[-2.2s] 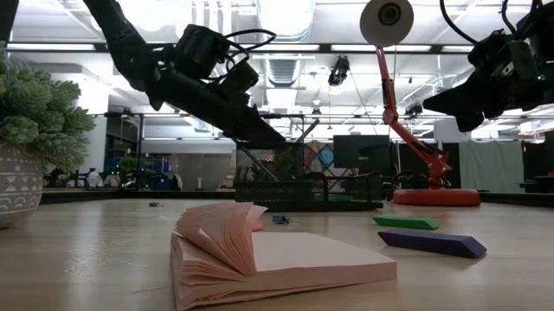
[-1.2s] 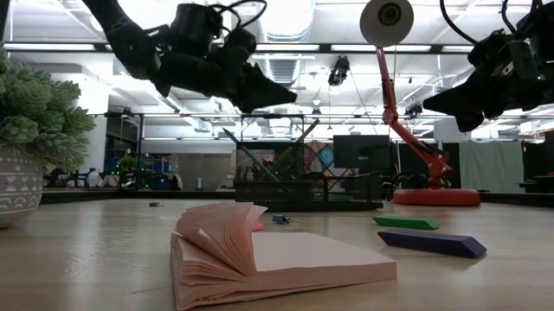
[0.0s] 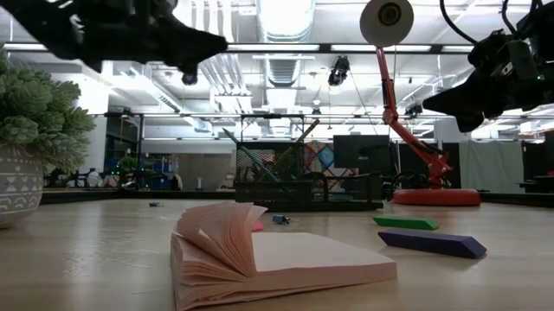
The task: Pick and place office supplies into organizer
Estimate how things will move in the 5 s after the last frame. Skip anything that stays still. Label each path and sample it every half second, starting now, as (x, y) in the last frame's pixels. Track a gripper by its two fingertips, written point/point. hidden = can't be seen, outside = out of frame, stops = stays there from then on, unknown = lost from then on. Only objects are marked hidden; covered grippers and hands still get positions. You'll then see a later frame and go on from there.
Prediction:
robot's left gripper: (226, 44)/(224, 41) (197, 65)/(196, 63) (185, 79)/(184, 78) (186, 82)/(186, 82) (187, 85)/(187, 84) (187, 85)/(187, 84) (188, 78)/(188, 78) (190, 60)/(190, 59) stops
robot's right gripper: (423, 106)/(423, 106) (422, 100)/(422, 100) (425, 89)/(425, 89) (425, 69)/(419, 82) (427, 51)/(424, 69) (453, 86)/(461, 102) (470, 80)/(487, 93) outside outside outside outside

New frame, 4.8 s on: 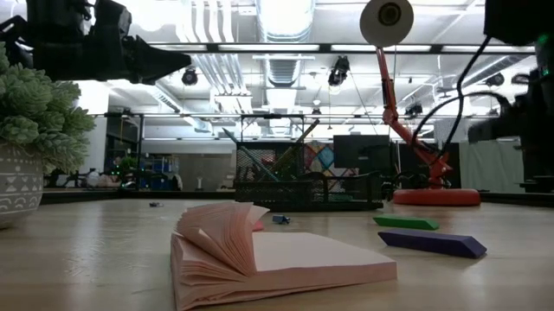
green-handled scissors: hidden hidden hidden hidden hidden hidden (481, 141) (436, 124) (395, 105) (376, 90) (359, 77)
robot's right gripper: outside outside outside outside outside outside (444, 131)/(445, 131) (390, 85)/(391, 86) (364, 64)/(365, 64) (354, 48)/(354, 48) (344, 40)/(345, 40)

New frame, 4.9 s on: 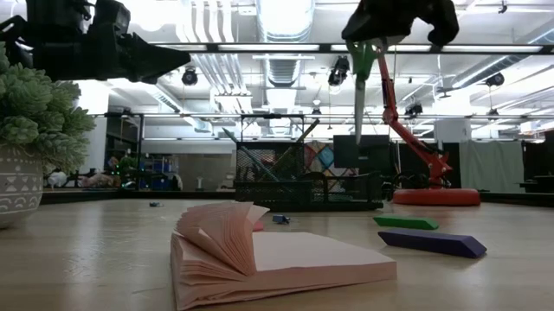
green-handled scissors: (361, 78) (351, 73) (342, 71) (328, 68) (312, 65) (292, 64) (278, 75) (271, 88) (272, 98) (278, 108) (284, 118)
robot's right gripper: (345, 38)/(346, 38) (336, 39)/(337, 40) (327, 40)/(328, 40) (312, 40)/(313, 40) (302, 31)/(302, 31) (283, 26)/(284, 26) (259, 43)/(259, 43) (256, 55)/(257, 56) (259, 66)/(259, 67) (265, 77)/(266, 78) (269, 85)/(269, 85)

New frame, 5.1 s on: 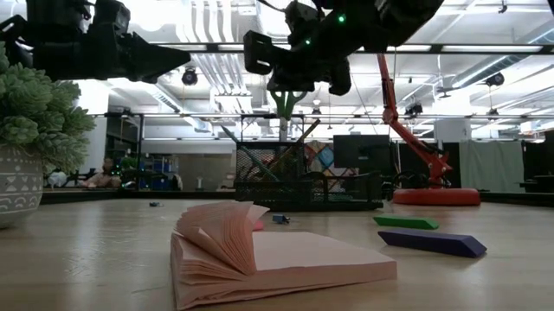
green-handled scissors: (285, 120) (287, 127) (288, 133) (290, 138) stops
robot's right gripper: (270, 87)/(270, 87) (272, 100)/(272, 100) (272, 109)/(273, 109) (274, 115)/(275, 115) (273, 115)/(276, 116) (268, 114)/(277, 117) (265, 110)/(275, 113) (262, 105)/(272, 108) (258, 90)/(270, 94) (273, 79)/(282, 90) (332, 128)/(344, 143)

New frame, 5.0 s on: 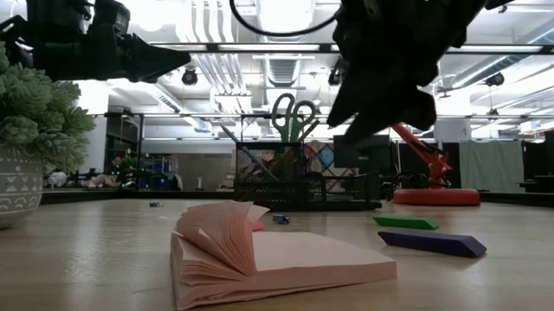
robot's right gripper: (332, 128)/(344, 143) (370, 147)/(384, 165) (381, 151)/(395, 161) (407, 193)/(419, 191) (399, 202)/(409, 199) (388, 209)/(399, 205) (391, 215)/(402, 211) (405, 245)/(414, 237) (405, 238)/(412, 232) (415, 236)/(416, 235) (414, 234)/(415, 233)

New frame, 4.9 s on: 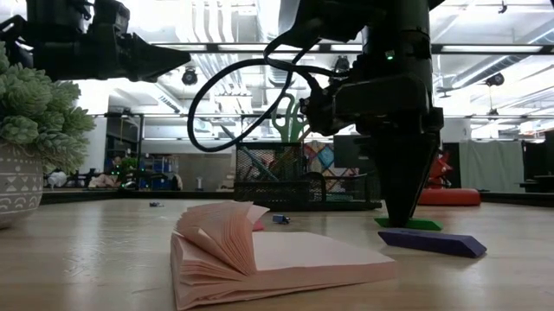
green eraser: (409, 224) (413, 223) (416, 223) (414, 222) (410, 218) (387, 198) (347, 181) (312, 168) (287, 162) (280, 162) (281, 165)
robot's right gripper: (415, 236)/(416, 235) (413, 221)/(414, 220) (408, 219)/(410, 218) (407, 217)/(408, 217) (406, 215)/(407, 215) (382, 194)/(384, 194) (345, 177)/(347, 178) (305, 162)/(308, 163) (275, 154)/(277, 155) (274, 154)/(276, 154) (280, 159)/(280, 159)

